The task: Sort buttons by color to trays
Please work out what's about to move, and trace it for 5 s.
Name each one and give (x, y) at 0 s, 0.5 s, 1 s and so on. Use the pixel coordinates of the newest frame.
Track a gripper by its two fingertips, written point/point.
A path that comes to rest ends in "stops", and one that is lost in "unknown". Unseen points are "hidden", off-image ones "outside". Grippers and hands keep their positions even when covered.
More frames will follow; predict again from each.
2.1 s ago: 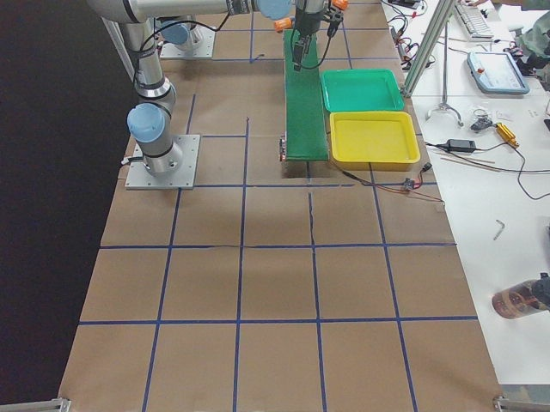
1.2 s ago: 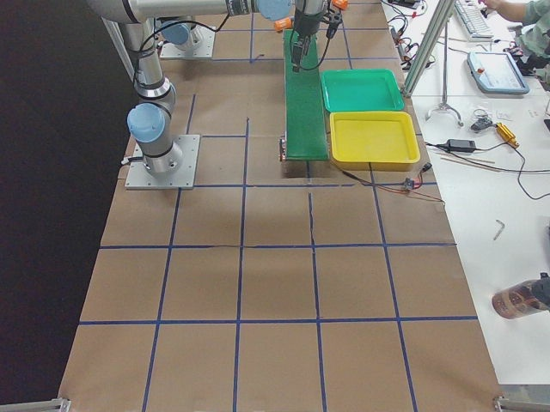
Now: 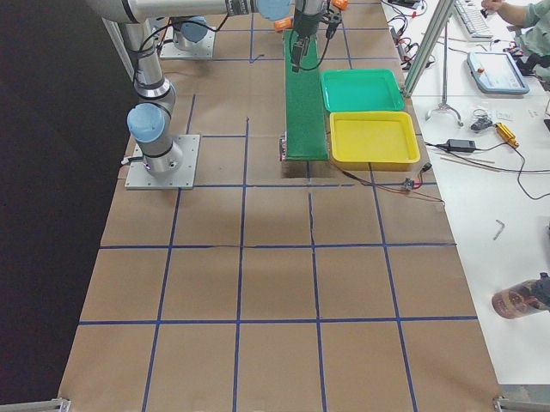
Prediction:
orange cylinder: (284, 24) (284, 24) (284, 24) (284, 24) (284, 24) hidden hidden hidden hidden hidden (300, 39)
robot's left gripper: outside outside (283, 4)/(284, 13) (282, 18)/(284, 25) (281, 23)/(282, 30) (281, 22)/(282, 27) (287, 15)/(287, 20) (297, 16)/(293, 21) (302, 25)/(294, 27) (303, 31)/(293, 32) (307, 27)/(290, 29)
robot's right gripper: (303, 56)/(296, 71) (303, 56)/(295, 72) (303, 56)/(295, 72) (302, 57)/(295, 72) (302, 57)/(295, 72) (302, 57)/(295, 72) (302, 57)/(294, 72) (302, 57)/(294, 72) (296, 58)/(293, 75) (284, 64)/(292, 81) (271, 62)/(291, 74)

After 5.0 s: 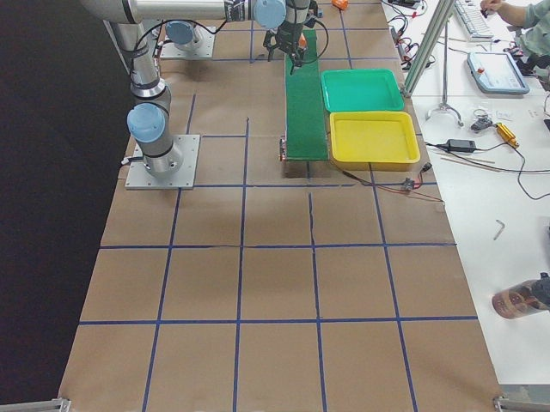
orange cylinder: (300, 39) (300, 45) (300, 51) (300, 58) (300, 64) (301, 71) (301, 78) (302, 85) (302, 93) (302, 102) (303, 110)
robot's left gripper: (307, 26)/(290, 28) (306, 14)/(290, 18) (303, 11)/(290, 16) (303, 21)/(290, 26) (302, 25)/(292, 28) (299, 23)/(295, 25) (303, 20)/(298, 22) (305, 32)/(298, 33) (303, 42)/(295, 43) (310, 33)/(292, 35) (309, 8)/(295, 14)
robot's right gripper: (271, 61)/(291, 74) (269, 59)/(293, 65) (276, 65)/(301, 66) (277, 66)/(302, 68) (280, 68)/(304, 69) (285, 73)/(310, 71) (281, 71)/(305, 72) (279, 73)/(304, 74) (278, 74)/(302, 76) stops

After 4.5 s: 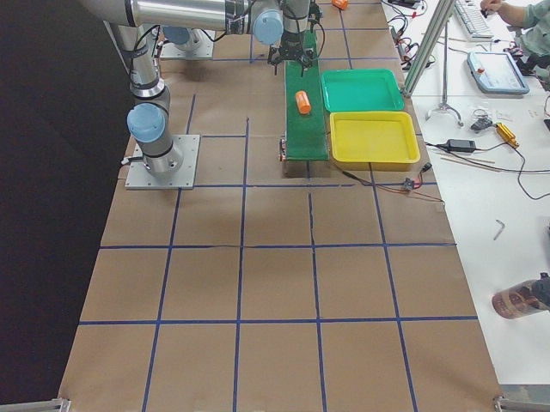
orange cylinder: (302, 102) (303, 111) (303, 119) (304, 128) (304, 137) (305, 146) (307, 165) (311, 191) stops
green push button: hidden hidden (301, 65) (301, 72) (302, 79) (303, 86) (306, 90) (312, 90) (330, 83) (346, 83) (351, 89)
robot's left gripper: (310, 32)/(292, 35) (309, 8)/(295, 13) (306, 4)/(293, 10) (304, 12)/(292, 16) (305, 15)/(292, 20) (304, 17)/(292, 21) stops
robot's right gripper: (276, 73)/(300, 75) (276, 74)/(299, 76) (285, 75)/(307, 76) (289, 71)/(310, 71) (289, 73)/(309, 74) (294, 83)/(311, 83) (299, 94)/(309, 94) (306, 94)/(316, 93) (326, 87)/(335, 86) (341, 81)/(352, 80) (329, 72)/(350, 72)

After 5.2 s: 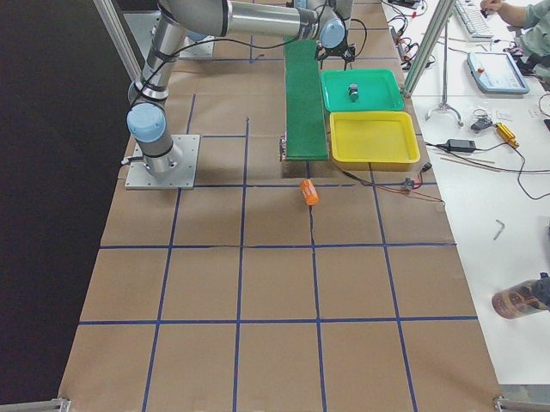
green push button: hidden hidden hidden hidden hidden hidden hidden (302, 59) (302, 65) (303, 72) (303, 79)
robot's left gripper: (303, 20)/(291, 23) (300, 19)/(294, 20) (301, 14)/(295, 15) (303, 22)/(297, 23) (303, 41)/(295, 41) (311, 31)/(293, 33) (314, 6)/(298, 11) outside/(302, 1) (314, 0)/(301, 5) (311, 8)/(298, 12) (310, 13)/(298, 16)
robot's right gripper: (321, 68)/(343, 69) (301, 63)/(323, 67) (288, 64)/(310, 68) (289, 65)/(312, 66) (293, 67)/(315, 67) (293, 67)/(315, 67) (292, 68)/(314, 69) (292, 69)/(314, 69) (291, 69)/(313, 70) (294, 69)/(316, 71) (298, 75)/(319, 77)

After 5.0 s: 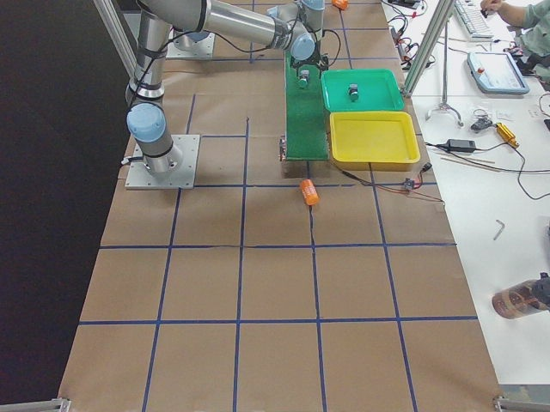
green push button: (303, 79) (303, 87) (304, 95) (313, 95) (332, 87) (350, 82) (357, 89) (364, 96) stops
yellow push button: hidden hidden hidden hidden hidden hidden hidden (298, 49) (298, 52) (298, 59) (299, 65)
robot's left gripper: (310, 13)/(298, 16) (310, 14)/(299, 17) (308, 15)/(302, 17) (311, 12)/(305, 14) (315, 19)/(308, 20) (306, 33)/(299, 33) (304, 35)/(291, 35) (312, 14)/(295, 16) outside/(300, 2) outside/(307, 3) (322, 4)/(310, 8)
robot's right gripper: (298, 76)/(319, 78) (293, 87)/(313, 90) (298, 98)/(313, 100) (307, 102)/(315, 103) (328, 88)/(335, 87) (355, 82)/(363, 81) (357, 85)/(372, 82) (351, 78)/(373, 75) (322, 68)/(345, 70) (301, 68)/(323, 71) (299, 74)/(321, 76)

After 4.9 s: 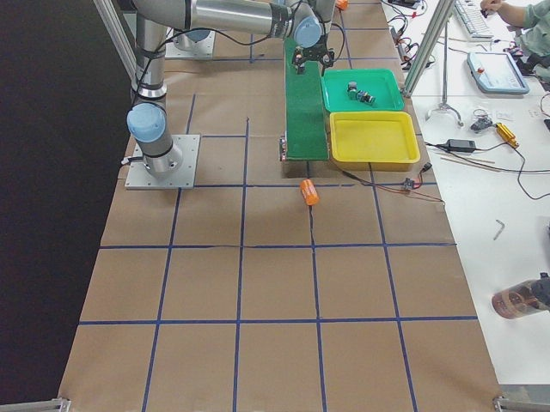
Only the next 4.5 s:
yellow push button: (299, 64) (299, 70) (299, 77) (300, 84) (303, 91) (318, 95) (333, 100) (343, 108) (347, 122) (352, 136)
yellow push button: hidden hidden hidden hidden (320, 13) hidden hidden hidden hidden (297, 58)
robot's left gripper: (322, 1)/(310, 5) (321, 10)/(309, 13) (319, 13)/(312, 15) (321, 13)/(315, 14) (319, 21)/(312, 21) (305, 32)/(298, 32) (301, 33)/(291, 32) (314, 15)/(297, 18) outside/(311, 0) outside
robot's right gripper: (299, 73)/(321, 75) (297, 76)/(319, 77) (290, 78)/(310, 79) (290, 85)/(310, 84) (294, 95)/(311, 94) (304, 103)/(314, 103) (320, 104)/(330, 103) (347, 119)/(358, 118) (349, 122)/(370, 121) (327, 99)/(351, 101)

